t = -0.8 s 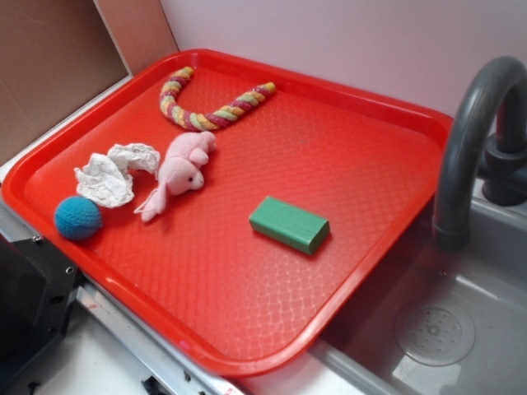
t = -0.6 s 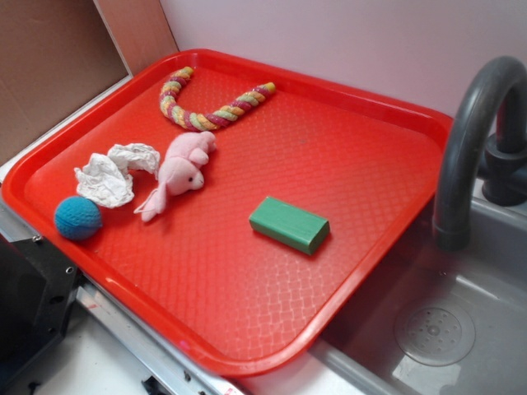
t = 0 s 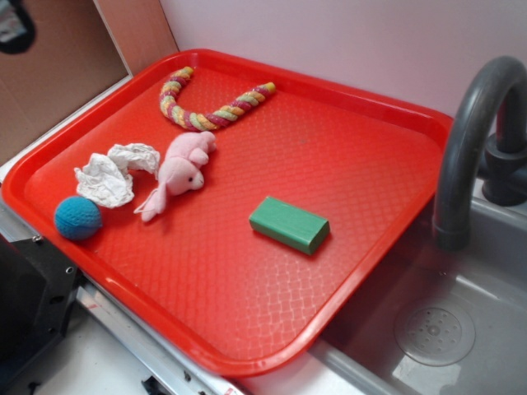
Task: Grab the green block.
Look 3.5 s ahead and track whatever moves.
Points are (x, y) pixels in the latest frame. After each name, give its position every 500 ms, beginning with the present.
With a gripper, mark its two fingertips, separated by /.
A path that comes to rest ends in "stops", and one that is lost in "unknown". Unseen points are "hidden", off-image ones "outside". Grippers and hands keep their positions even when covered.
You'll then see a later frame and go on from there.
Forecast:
green block: (289, 224) (289, 224) (289, 224) (289, 224) (289, 224) (291, 226) (299, 235) (249, 131)
robot's right gripper: outside/(42, 29) (172, 12)/(151, 63) (238, 63)/(200, 114) (277, 129)/(237, 182) (299, 187)/(262, 239) (311, 215)/(281, 257) (311, 214)/(287, 253) (231, 95)/(231, 129)

